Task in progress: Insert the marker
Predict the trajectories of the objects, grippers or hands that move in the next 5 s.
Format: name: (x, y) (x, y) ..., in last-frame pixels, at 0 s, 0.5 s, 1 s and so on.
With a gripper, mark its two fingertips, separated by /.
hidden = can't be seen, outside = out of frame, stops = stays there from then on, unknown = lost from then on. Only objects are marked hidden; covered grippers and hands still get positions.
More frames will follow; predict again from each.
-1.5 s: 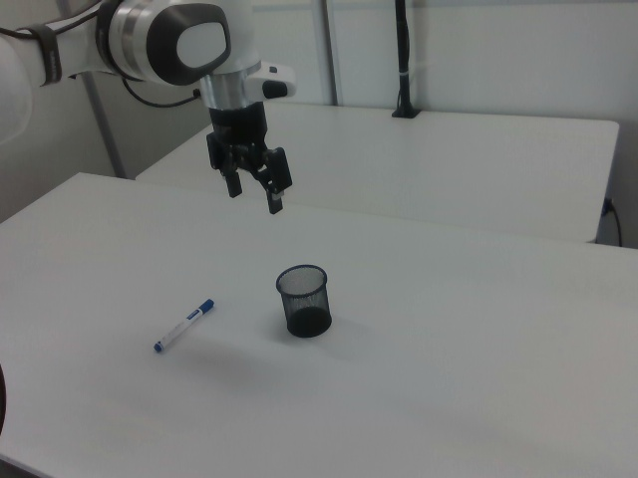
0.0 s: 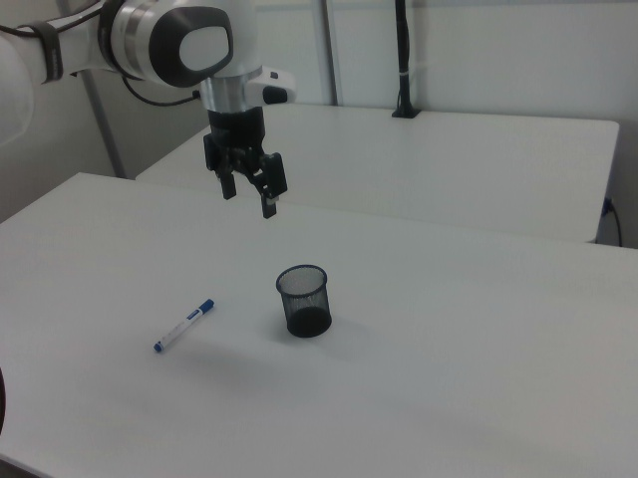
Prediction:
blue and white marker: (184, 326) (184, 326) (184, 326) (184, 326) (184, 326) (184, 326) (184, 326) (185, 326) (190, 328) (227, 284) (267, 250)
gripper: (270, 215)/(233, 198) (271, 215)/(233, 199) (270, 218)/(231, 202) (264, 228)/(225, 213) (243, 256)/(204, 243) (223, 304)/(188, 297) (214, 314)/(193, 310) (209, 317)/(196, 315) (206, 316)/(199, 315) (228, 263)/(222, 261) (292, 234)/(286, 231)

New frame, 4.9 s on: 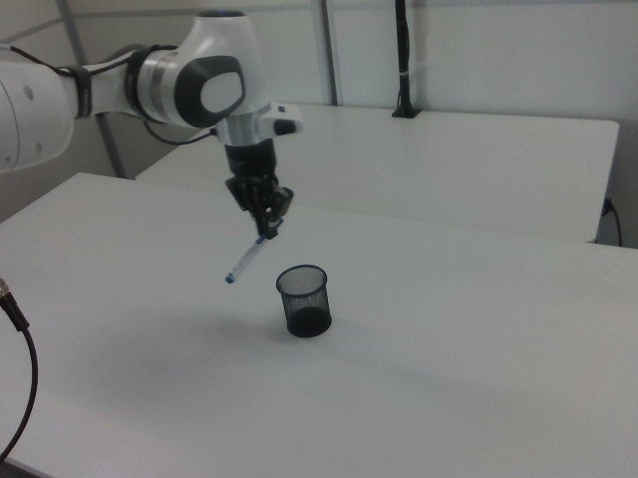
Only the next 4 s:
blue and white marker: (254, 251) (305, 247) (319, 255) (317, 267) (312, 278) (308, 289) stops
gripper: (273, 237)/(267, 234) (330, 226)/(324, 223) (340, 237)/(334, 234) (337, 245)/(331, 242) (335, 263)/(317, 253) (319, 248)/(287, 231) (259, 216)/(224, 202) (242, 200)/(207, 186) (245, 199)/(210, 184)

